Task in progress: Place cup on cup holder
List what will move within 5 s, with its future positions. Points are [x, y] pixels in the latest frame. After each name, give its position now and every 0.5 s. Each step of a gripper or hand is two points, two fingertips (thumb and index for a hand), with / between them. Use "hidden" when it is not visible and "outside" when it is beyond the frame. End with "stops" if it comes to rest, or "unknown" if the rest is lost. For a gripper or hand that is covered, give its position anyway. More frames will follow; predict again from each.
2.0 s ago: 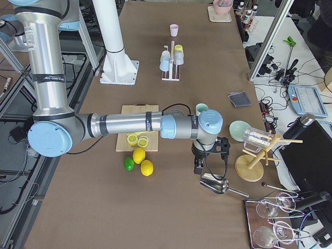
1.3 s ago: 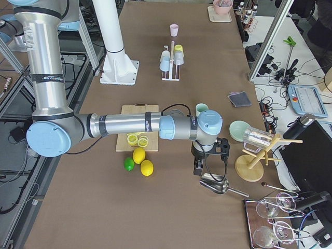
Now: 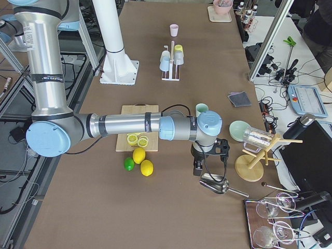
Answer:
robot's left gripper: outside outside outside/[200, 5] [199, 5]/[196, 12] [198, 11]/[194, 17] [195, 18]/[190, 24] [192, 24]/[186, 28] [187, 27]/[181, 31] [183, 28]/[177, 31] [180, 28]/[174, 31] [179, 28]/[173, 31]
robot's right gripper: [196, 155]/[195, 172] [196, 155]/[195, 173] [197, 155]/[196, 172] [199, 148]/[199, 165] [207, 125]/[209, 140] [208, 107]/[211, 120] [204, 97]/[208, 109] [211, 99]/[215, 110] [217, 101]/[222, 111] [216, 105]/[220, 116] [214, 103]/[219, 114]

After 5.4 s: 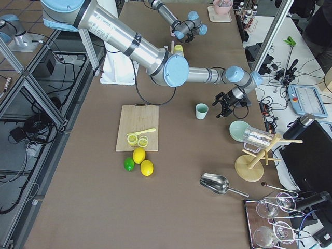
mint green cup: [202, 111] [202, 111] [202, 111] [202, 111] [202, 110] [203, 110] [205, 107] [214, 93] [215, 82] [213, 74] [209, 65]
pink cup: [174, 30] [174, 30] hidden hidden hidden hidden hidden [192, 18] [193, 15] [193, 11] [187, 14]
robot's left gripper: [177, 28]/[171, 31] [176, 27]/[170, 30] [174, 26]/[168, 30] [173, 26]/[167, 29] [173, 26]/[167, 29] [173, 25]/[168, 28] [179, 20]/[174, 23] [189, 15]/[184, 18] [197, 14]/[191, 18] [200, 12]/[193, 17] [190, 14]/[183, 19]
robot's right gripper: [212, 106]/[216, 117] [209, 107]/[213, 118] [206, 106]/[209, 117] [202, 106]/[205, 117] [199, 107]/[202, 118] [197, 110]/[200, 119] [201, 108]/[203, 116] [210, 95]/[213, 103] [216, 76]/[221, 83] [215, 72]/[221, 79] [216, 61]/[222, 69]

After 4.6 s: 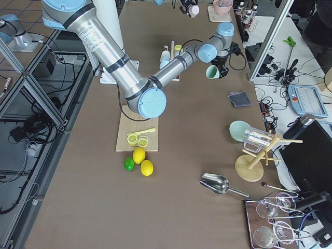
mint green cup: [213, 72] [208, 63] [204, 55] [198, 49] [191, 47] [186, 45] [185, 48] [184, 50] [183, 52] stops
pink cup: [193, 10] [185, 15] [176, 19] [171, 24] [170, 30] [169, 35] [169, 36] [168, 37] [167, 39] [167, 44] [166, 49]
robot's left gripper: [199, 12]/[192, 17] [187, 15]/[179, 19] [177, 20]/[168, 23] [177, 26]/[169, 29] [177, 33]/[169, 36] [174, 39]/[165, 41] [172, 40]/[163, 43] stops
robot's right gripper: [215, 71]/[220, 78] [216, 58]/[223, 65] [210, 49]/[217, 56] [194, 44]/[201, 50] [185, 39]/[192, 45] [185, 42]/[192, 48] [186, 45]/[193, 50] [184, 46]/[190, 52] [181, 48]/[188, 53] stops

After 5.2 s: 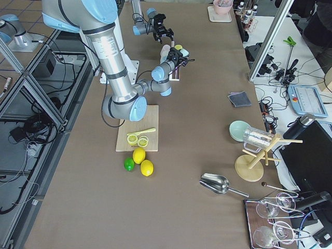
mint green cup: [183, 54] [181, 59] [179, 63] hidden hidden hidden hidden [178, 64] stops
bystander's hand: outside outside outside outside outside [330, 26]/[329, 32] [318, 28]/[315, 33] [309, 29]/[305, 34] [308, 29]/[303, 34] [307, 35]/[303, 39] [306, 45]/[303, 47]
robot's left gripper: [172, 41]/[162, 43] [179, 30]/[170, 35] [198, 19]/[191, 27] [202, 12]/[200, 20] [198, 2]/[199, 7] outside outside outside stops
robot's right gripper: [181, 50]/[188, 55] [181, 46]/[190, 54] [188, 42]/[198, 50] [203, 39]/[212, 47] [217, 58]/[224, 66] [217, 82]/[219, 92] [208, 103]/[207, 115] [190, 132]/[193, 147] [181, 151]/[184, 167] [180, 161]/[184, 179] [182, 161]/[185, 179]

